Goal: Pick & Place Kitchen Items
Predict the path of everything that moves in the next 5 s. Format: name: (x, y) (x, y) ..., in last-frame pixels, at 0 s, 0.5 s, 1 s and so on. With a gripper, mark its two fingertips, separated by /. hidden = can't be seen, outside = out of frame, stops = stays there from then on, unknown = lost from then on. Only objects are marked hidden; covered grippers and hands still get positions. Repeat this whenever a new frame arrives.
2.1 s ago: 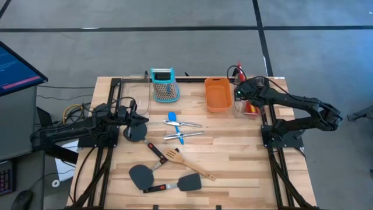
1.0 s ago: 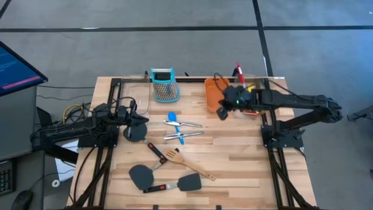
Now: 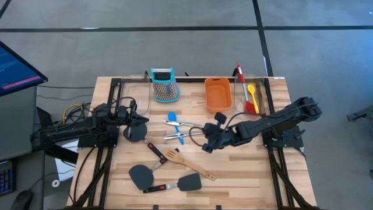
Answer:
robot's left gripper: (149, 120)/(149, 120) (149, 120)/(149, 120) (149, 120)/(149, 120) (149, 120)/(149, 120) (149, 120)/(149, 120) (151, 120)/(151, 120) (158, 123)/(158, 123) (180, 123)/(180, 123) (186, 120)/(186, 120) (186, 123)/(186, 123) (192, 118)/(192, 118)
robot's right gripper: (202, 129)/(202, 129) (189, 138)/(189, 138) (187, 129)/(187, 129) (187, 128)/(187, 128) (184, 124)/(184, 124) (186, 125)/(186, 125) (204, 124)/(204, 124) (215, 125)/(215, 125) (217, 131)/(217, 131) stops

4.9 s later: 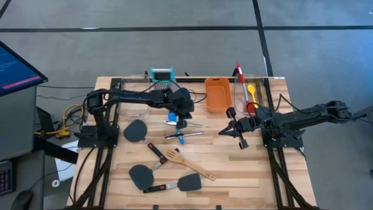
robot's left gripper: (191, 118)/(191, 118) (190, 124)/(190, 124) (192, 123)/(192, 123) (194, 122)/(194, 122) (194, 122)/(194, 122) (197, 120)/(197, 121) (199, 119)/(199, 119) (201, 118)/(201, 118) (202, 118)/(202, 118) stops

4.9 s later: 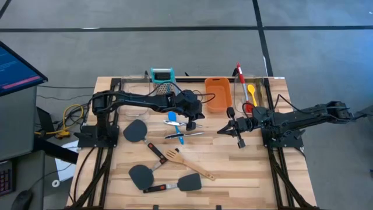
robot's left gripper: (204, 118)/(204, 118) (205, 117)/(205, 118) (206, 117)/(206, 117) (194, 117)/(194, 117) (189, 119)/(189, 121) (187, 119)/(187, 124) (187, 120)/(187, 125) (186, 123)/(186, 127) (186, 124)/(186, 128) stops

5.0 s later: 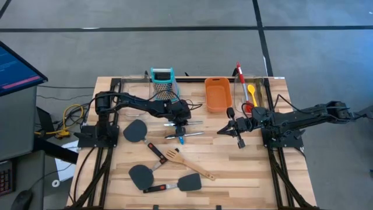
silver metal utensil: (183, 124) (182, 124) (182, 119) stops
robot's left gripper: (187, 126)/(187, 126) (186, 125)/(186, 125) (188, 118)/(188, 119) (185, 117)/(185, 117) (184, 116)/(184, 117) (183, 117)/(183, 117) (183, 117)/(183, 117) (186, 117)/(186, 117) (187, 114)/(187, 114) (188, 117)/(188, 117) (186, 117)/(186, 117)
robot's right gripper: (217, 133)/(217, 133) (217, 133)/(217, 133) (217, 133)/(217, 133) (215, 134)/(215, 134) (211, 128)/(211, 128) (201, 129)/(201, 129) (196, 123)/(196, 123) (196, 126)/(196, 120) (196, 122)/(197, 117) (191, 124)/(192, 117) (190, 123)/(189, 117)

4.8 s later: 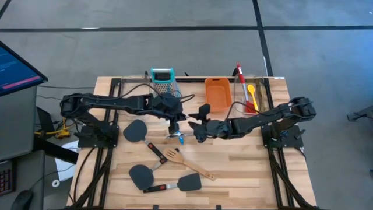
silver metal utensil: (181, 118) (181, 118) (181, 119) (181, 119) (183, 118) (193, 113) (206, 105) (212, 94) (216, 86) (217, 89) (217, 89)
robot's left gripper: (186, 117)/(186, 117) (186, 118)/(186, 119) (186, 119)/(186, 119) (186, 119)/(186, 119) (189, 114)/(190, 117) (190, 107)/(190, 111) (174, 108)/(174, 108) (162, 107)/(162, 107) stops
robot's right gripper: (189, 123)/(189, 116) (190, 119)/(190, 113) (191, 118)/(190, 116) (191, 118)/(191, 117) (191, 118)/(191, 117) (193, 108)/(193, 108) (200, 98)/(200, 98) (211, 91)/(211, 91) (217, 91)/(217, 91) (219, 94)/(220, 93) (220, 95)/(220, 94)

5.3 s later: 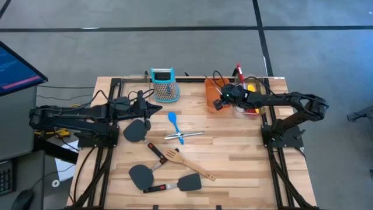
silver metal utensil: (217, 90) (217, 92) (211, 98) (211, 97) stops
robot's left gripper: (162, 107)/(162, 107) (162, 107)/(162, 107) (162, 107)/(162, 107) (162, 107)/(162, 107) (162, 107)/(162, 107) (162, 116)/(162, 116) (166, 126)/(166, 126) (179, 137)/(179, 137) (174, 125)/(174, 125) (159, 121)/(159, 121) (156, 122)/(156, 122)
robot's right gripper: (221, 96)/(221, 95) (220, 96)/(220, 96) (218, 97)/(221, 95) (211, 96)/(211, 96) (200, 126)/(200, 126) (199, 133)/(199, 133) (199, 132)/(199, 132) (198, 132)/(198, 132) (192, 132)/(192, 132) (186, 133)/(186, 133) (189, 134)/(188, 128)

